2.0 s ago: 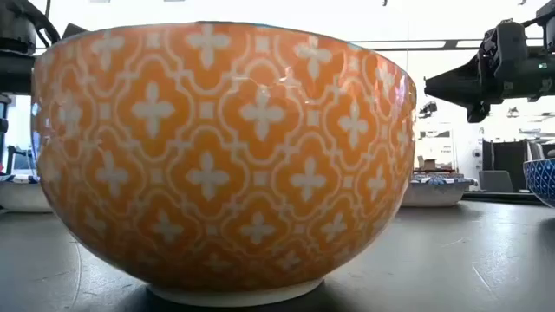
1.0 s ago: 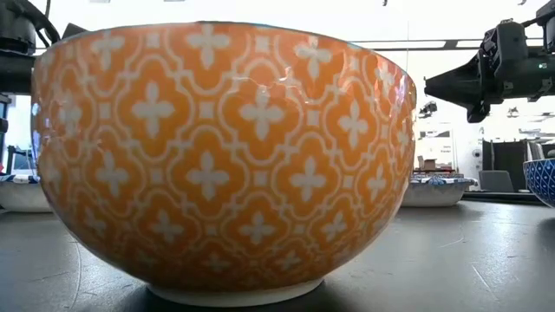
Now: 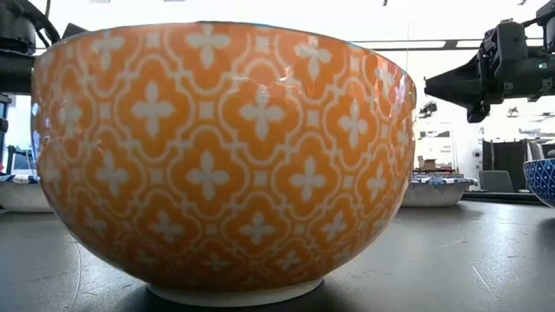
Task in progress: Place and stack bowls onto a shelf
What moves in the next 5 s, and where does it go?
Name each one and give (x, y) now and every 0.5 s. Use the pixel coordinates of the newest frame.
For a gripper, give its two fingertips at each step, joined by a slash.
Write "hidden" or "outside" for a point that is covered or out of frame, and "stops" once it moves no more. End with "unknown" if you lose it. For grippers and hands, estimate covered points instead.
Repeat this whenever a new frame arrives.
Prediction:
right gripper: (425, 80)/(425, 91) (425, 80)/(425, 91) (425, 80)/(425, 91) (425, 80)/(425, 91) (425, 80)/(425, 91) (425, 79)/(425, 90) (425, 78)/(425, 88) (425, 80)/(425, 90) (427, 79)/(429, 88) (432, 72)/(435, 82) (432, 64)/(435, 74)

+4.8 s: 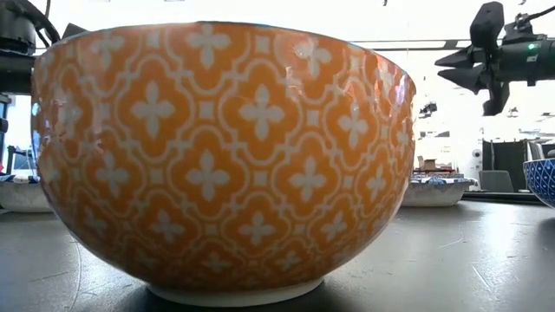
white dish with blue patterned rim: (428, 192) (428, 192) (428, 192) (428, 192) (428, 192) (428, 192) (427, 192) (422, 192) (417, 192) (414, 189) (413, 185)
right gripper: (434, 63)/(437, 74) (428, 65)/(431, 75) (429, 82)/(433, 91) (425, 112)/(430, 119) (423, 144)/(429, 148) (425, 170)/(429, 172) (426, 190)/(428, 194) (420, 195)/(421, 201) (413, 194)/(411, 199) (409, 190)/(407, 196) (390, 169)/(388, 175)

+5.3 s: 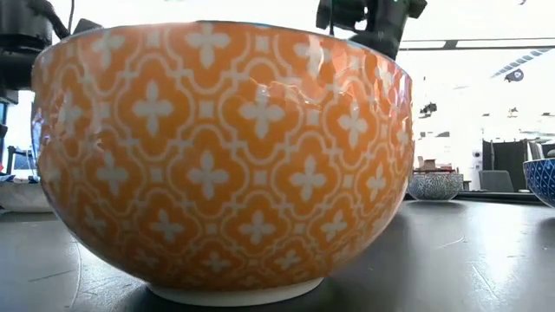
white dish with blue patterned rim: hidden hidden (299, 55) (298, 55) (295, 54) (290, 53) (282, 50) hidden hidden hidden hidden
left gripper: (152, 80)/(152, 94) (179, 65)/(178, 84) (214, 55)/(211, 77) (245, 50)/(241, 73) (261, 49)/(257, 70) (267, 49)/(264, 65) (269, 51)/(267, 57) (255, 62)/(254, 67) (216, 84)/(214, 88) (165, 108)/(162, 111) outside
right gripper: (362, 143)/(361, 148) (335, 93)/(335, 98) (323, 71)/(324, 76) (319, 65)/(320, 71) (317, 65)/(319, 70) (314, 62)/(317, 68) (311, 53)/(318, 62) (330, 43)/(338, 54) (344, 45)/(352, 55) (352, 54)/(362, 66) (355, 55)/(363, 67)

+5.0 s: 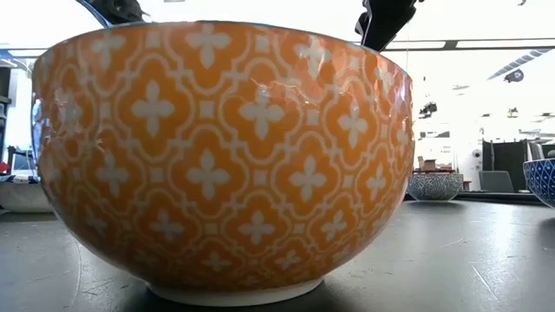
left gripper: outside outside outside outside outside (204, 91)/(193, 100) (221, 75)/(211, 87) (238, 57)/(228, 74) stops
right gripper: (355, 55)/(363, 67) (355, 55)/(363, 67) (355, 56)/(364, 67) (359, 63)/(370, 73) (383, 78)/(401, 86) (454, 57)/(482, 74) outside outside outside outside outside

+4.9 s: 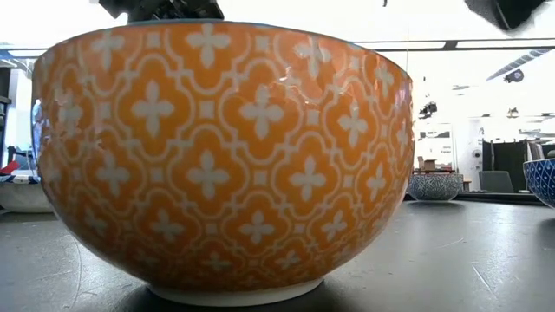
plain white bowl: hidden (473, 94) (343, 34) (301, 19) (287, 17) (276, 17) (269, 17) hidden hidden hidden hidden
left gripper: (239, 55)/(229, 72) (243, 48)/(232, 65) (246, 31)/(237, 51) (242, 23)/(233, 42) (236, 20)/(228, 38) (230, 19)/(225, 35) (227, 20)/(224, 29) (219, 32)/(217, 38) (209, 51)/(206, 56) (198, 70)/(195, 74) (161, 105)/(157, 108)

